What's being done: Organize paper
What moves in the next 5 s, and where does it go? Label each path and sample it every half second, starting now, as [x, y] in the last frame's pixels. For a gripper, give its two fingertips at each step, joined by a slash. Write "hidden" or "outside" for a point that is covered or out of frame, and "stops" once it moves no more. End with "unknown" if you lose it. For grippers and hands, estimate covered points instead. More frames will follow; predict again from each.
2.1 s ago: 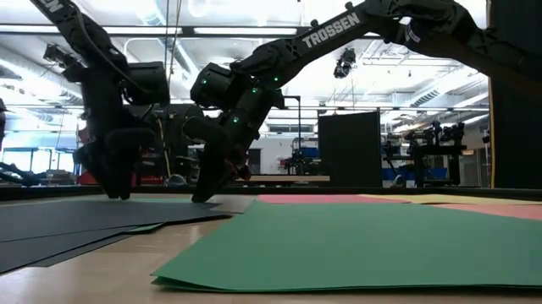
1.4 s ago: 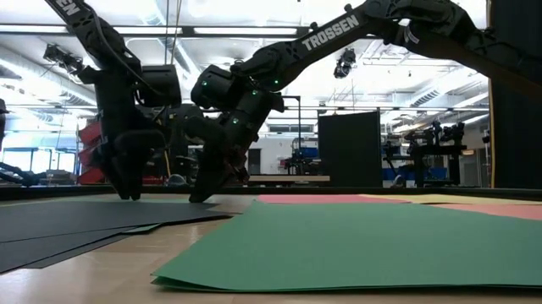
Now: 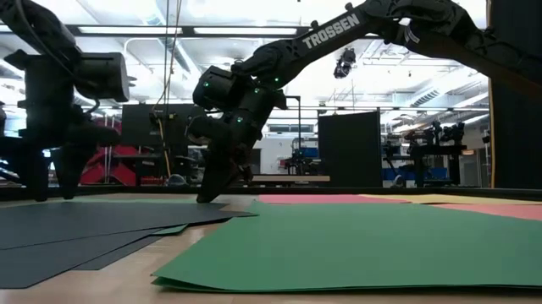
green paper sheet: [119, 207] [119, 207] [117, 205] [105, 193] [98, 182] [101, 191] [104, 200] [106, 208] [109, 208] [109, 207] [106, 202]
black paper sheet: [102, 220] [102, 220] [98, 216] [85, 205] [83, 196] [90, 206] [96, 215] [102, 223] stops
stack of black paper: [66, 246] [66, 246] [66, 246] [62, 246] [59, 248] [60, 249] [60, 251] [63, 252] [72, 255] stops
robot's left gripper: [40, 204]/[64, 202] [56, 205]/[79, 201] [75, 203]/[98, 196] [112, 191]/[131, 178] [140, 161]/[156, 143] [129, 164]/[145, 146] [47, 191]/[71, 183] [43, 196]/[69, 189] [66, 198]/[91, 190] [52, 206]/[78, 201] [80, 200]/[103, 192]

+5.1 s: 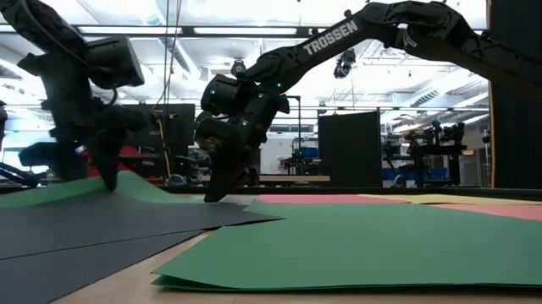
green paper sheet: [106, 201] [103, 189] [100, 177] [102, 177] [103, 178] [104, 180] [112, 178] [116, 177] [124, 184] [137, 194] [140, 195]
black paper sheet: [103, 220] [99, 211] [95, 203] [102, 217] [106, 227] [107, 227] [108, 228] [108, 230] [108, 232] [106, 235] [106, 236]
stack of black paper: [73, 255] [74, 256] [75, 258] [80, 260] [83, 262] [85, 263] [91, 265] [92, 266] [94, 267] [98, 270] [98, 270]
robot's left gripper: [87, 198]/[110, 190] [118, 188]/[138, 174] [145, 160]/[162, 139] [145, 152]/[161, 128] [140, 159]/[144, 154] [136, 159]/[136, 159] [140, 131]/[140, 131] [141, 138]/[141, 138] [144, 136]/[144, 136] stops
robot's right gripper: [215, 210]/[215, 210] [215, 210]/[215, 210] [215, 210]/[215, 210] [215, 210]/[215, 210] [215, 210]/[215, 210] [210, 194]/[210, 195] [198, 150]/[201, 153] [178, 129]/[181, 136] [169, 159]/[172, 168] [168, 173]/[169, 178] [176, 181]/[176, 181]

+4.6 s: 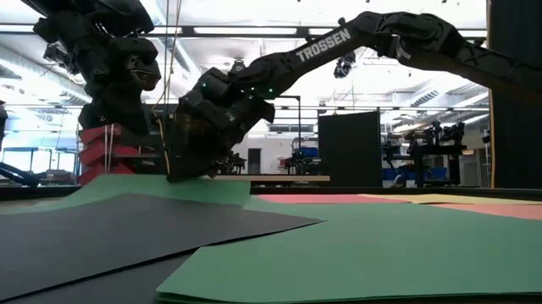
green paper sheet: [140, 196] [141, 195] [137, 187] [137, 186] [140, 182] [146, 175] [149, 171] [149, 171] [150, 171] [149, 165] [154, 156]
black paper sheet: [106, 236] [106, 236] [106, 233] [106, 232] [109, 228] [114, 222] [117, 218] [117, 218] [117, 218] [117, 215] [117, 213]
stack of black paper: [98, 270] [98, 270] [98, 270] [97, 270] [92, 267] [85, 263] [80, 260] stops
stack of green paper: [364, 252] [364, 252] [364, 252] [363, 251] [359, 248] [353, 245] [349, 242] stops
robot's left gripper: [145, 135]/[145, 135] [147, 133]/[147, 133] [143, 148]/[145, 141] [141, 177]/[140, 170] [139, 176]/[139, 176] [150, 155]/[150, 155] [164, 136]/[164, 136] [160, 138]/[160, 138] [170, 135]/[170, 135] [176, 123]/[176, 123] [183, 105]/[183, 105]
robot's right gripper: [169, 177]/[169, 180] [177, 182]/[177, 182] [171, 166]/[171, 166] [173, 161]/[173, 161] [174, 162]/[174, 162] [182, 150]/[182, 150] [215, 96]/[215, 103] [237, 94]/[235, 104] [293, 111]/[293, 115] [255, 146]/[259, 162] [258, 153]/[263, 168]

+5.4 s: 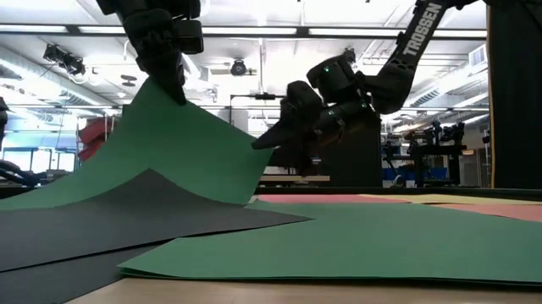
green paper sheet: [166, 155] [180, 166] [189, 175] [191, 177] [191, 177] [191, 174] [188, 176] [181, 178] [170, 177] [176, 172] [180, 171]
black paper sheet: [117, 218] [117, 222] [113, 230] stops
stack of black paper: [80, 260] [80, 260] [87, 264] stops
stack of green paper: [349, 242] [349, 242] [345, 253] stops
robot's left gripper: [184, 104]/[184, 104] [184, 104]/[184, 104] [176, 105]/[176, 105] [143, 146]/[147, 140] [140, 173]/[150, 162] [156, 181]/[164, 169] [155, 178]/[155, 178] [162, 175]/[162, 175] [176, 161]/[176, 161] [192, 134]/[192, 134] [191, 132]/[191, 132]
robot's right gripper: [253, 146]/[255, 161] [241, 146]/[241, 146] [245, 156]/[245, 156] [244, 155]/[244, 155] [244, 154]/[244, 154] [241, 148]/[241, 148] [242, 149]/[242, 149] [251, 113]/[252, 120] [274, 133]/[276, 144] [293, 156]/[298, 170] [261, 138]/[266, 150]

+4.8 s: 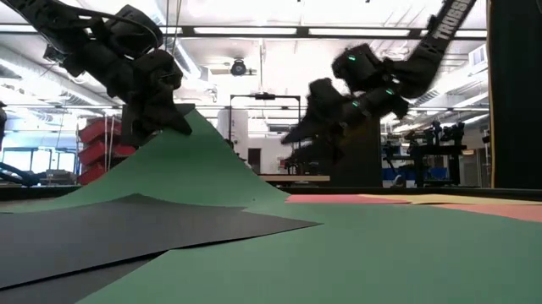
green paper sheet: [180, 171] [180, 171] [182, 169] [184, 170] [195, 167] [201, 166] [193, 157] [200, 149] [202, 146] stops
robot's left gripper: [191, 133]/[191, 133] [192, 132]/[192, 132] [192, 131]/[192, 131] [194, 129]/[194, 129] [193, 134]/[194, 129] [191, 138]/[191, 138] [201, 102]/[201, 102] [202, 81]/[202, 80] [171, 63]/[171, 63] [125, 119]/[125, 119] [121, 150]/[123, 142]
robot's right gripper: [282, 144]/[288, 160] [237, 142]/[239, 155] [226, 151]/[225, 160] [228, 167]/[228, 167] [214, 153]/[214, 153] [213, 140]/[213, 140] [212, 121]/[212, 121] [211, 104]/[211, 104] [212, 98]/[212, 98] stops

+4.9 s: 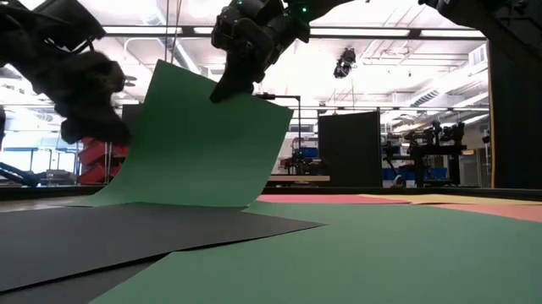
green paper sheet: [200, 143] [199, 142] [197, 142] [191, 140] [180, 144] [188, 106] [196, 83] [213, 94] [241, 133] [267, 160] [251, 179]
robot's left gripper: [125, 144]/[127, 138] [132, 153]/[137, 145] [135, 174]/[139, 165] [145, 164]/[145, 162] [165, 125]/[165, 125] [182, 77]/[182, 77] [203, 33]/[203, 33] [224, 14]/[224, 14] [233, 56]/[233, 56] [244, 76]/[244, 76] [247, 98]/[247, 98]
robot's right gripper: [212, 98]/[212, 98] [212, 96]/[212, 96] [212, 96]/[212, 96] [210, 95]/[210, 95] [208, 89]/[208, 89] [208, 42]/[208, 42] [226, 23]/[226, 23] [255, 18]/[255, 18] [253, 68]/[253, 68] [264, 95]/[264, 95] [279, 85]/[278, 90]

